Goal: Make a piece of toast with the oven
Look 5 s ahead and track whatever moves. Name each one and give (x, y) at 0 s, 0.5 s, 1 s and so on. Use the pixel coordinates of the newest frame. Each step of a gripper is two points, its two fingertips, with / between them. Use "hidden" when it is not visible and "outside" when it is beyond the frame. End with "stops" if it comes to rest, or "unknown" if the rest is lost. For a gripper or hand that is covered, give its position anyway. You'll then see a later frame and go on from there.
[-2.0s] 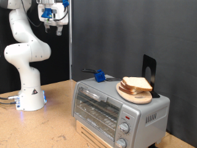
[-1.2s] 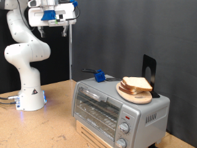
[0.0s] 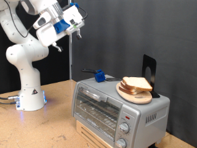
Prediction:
glass toaster oven door: (96, 112) (96, 112) (96, 112) (95, 113) (94, 113) (92, 115) (86, 123) (81, 131) (78, 138) (76, 140) (76, 139)
gripper: (63, 50)/(78, 40) (68, 63)/(84, 54) (71, 72)/(87, 63) (67, 82)/(84, 74) (69, 97)/(86, 89) (60, 99)/(78, 92) (43, 110)/(63, 105) (32, 125)/(53, 122) (27, 142)/(48, 141) (34, 146)/(55, 142) (36, 130)/(57, 122)

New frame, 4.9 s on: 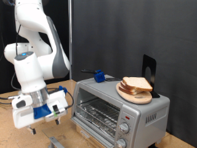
gripper: (36, 134)/(56, 126) (48, 123)/(66, 111) (64, 99)/(76, 83) (68, 87)/(79, 71) (82, 69)/(87, 54) (86, 60)/(88, 48) (92, 51)/(87, 43) (95, 44)/(89, 40) (95, 46)/(90, 43) (96, 59)/(91, 55) (98, 66)/(93, 62)

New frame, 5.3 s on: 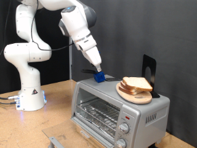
spatula with blue grip block: (100, 76) (100, 76) (100, 76) (100, 76) (100, 76) (100, 75) (100, 75) (100, 69) (100, 64) (93, 65) (79, 68)
gripper: (99, 70)/(94, 66) (99, 76)/(95, 71) (100, 79)/(95, 73) (100, 79)/(96, 73) (100, 79)/(96, 73) (100, 79)/(96, 73) (99, 78)/(97, 74) (99, 74)/(97, 70) (99, 66)/(96, 62) (91, 68)/(91, 63) (72, 72)/(75, 68)

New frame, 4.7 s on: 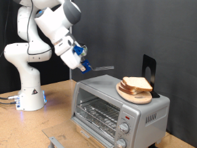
spatula with blue grip block: (89, 66) (73, 70) (69, 70) (79, 66) (89, 70) (95, 73) (97, 77) (98, 77) (102, 76) (107, 76) (114, 78)
gripper: (84, 70)/(85, 65) (66, 73)/(69, 68) (63, 73)/(66, 68) (73, 68)/(77, 63) (82, 72)/(86, 67) (88, 76)/(92, 71) (91, 80)/(95, 75) (92, 80)/(96, 75) (97, 78)/(100, 73) (100, 78)/(103, 74) (106, 81)/(109, 76)

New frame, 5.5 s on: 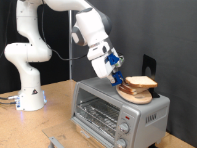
spatula with blue grip block: (120, 79) (113, 77) (105, 75) (90, 75) (75, 75) (62, 75) (55, 81) (52, 99) (52, 110) (55, 112) (61, 114)
slice of white bread: (141, 82) (134, 78) (125, 75) (110, 75) (96, 75) (82, 75) (76, 80) (73, 100) (73, 112) (75, 114) (81, 117)
gripper: (114, 82)/(117, 77) (110, 84)/(113, 79) (100, 78)/(103, 73) (95, 76)/(97, 70) (73, 77)/(76, 71) (53, 79)/(58, 73) (50, 81)/(54, 75) (45, 104)/(50, 97) (44, 118)/(49, 111) (46, 119)/(50, 111) (54, 118)/(58, 111)

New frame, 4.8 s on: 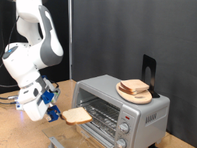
spatula with blue grip block: (56, 114) (67, 114) (75, 113) (68, 115) (65, 113) (63, 111) (65, 110) (70, 109) (74, 109) (73, 110) (69, 112)
slice of white bread: (77, 116) (87, 117) (95, 115) (88, 116) (85, 115) (84, 113) (85, 112) (90, 112) (95, 111) (94, 112) (90, 115)
gripper: (50, 118)/(54, 111) (62, 119)/(65, 111) (71, 116)/(73, 110) (63, 119)/(64, 112) (58, 120)/(60, 113) (59, 114)/(60, 108) (57, 115)/(59, 109) (61, 114)/(62, 108) (70, 111)/(70, 106) (69, 112)/(70, 107) (61, 116)/(62, 111)

